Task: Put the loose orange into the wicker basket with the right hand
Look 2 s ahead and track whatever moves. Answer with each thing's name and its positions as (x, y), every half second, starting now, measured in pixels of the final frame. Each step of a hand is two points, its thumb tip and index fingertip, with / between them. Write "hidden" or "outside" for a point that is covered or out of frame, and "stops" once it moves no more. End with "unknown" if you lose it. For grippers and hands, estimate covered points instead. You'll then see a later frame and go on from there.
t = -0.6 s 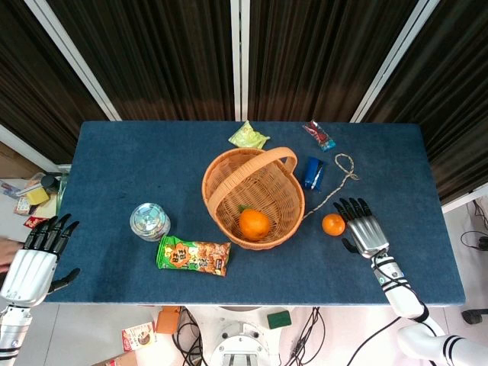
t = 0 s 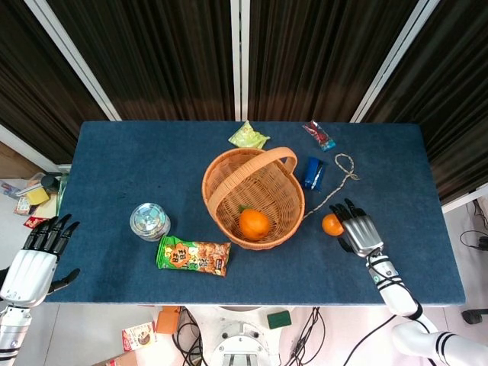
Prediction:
small orange: (333, 224) (331, 222) (318, 217) (272, 215) hidden
right robot hand: (338, 237)/(330, 206) (334, 233)/(327, 210) (323, 230)/(314, 202) (280, 228)/(267, 201) (268, 224)/(252, 195)

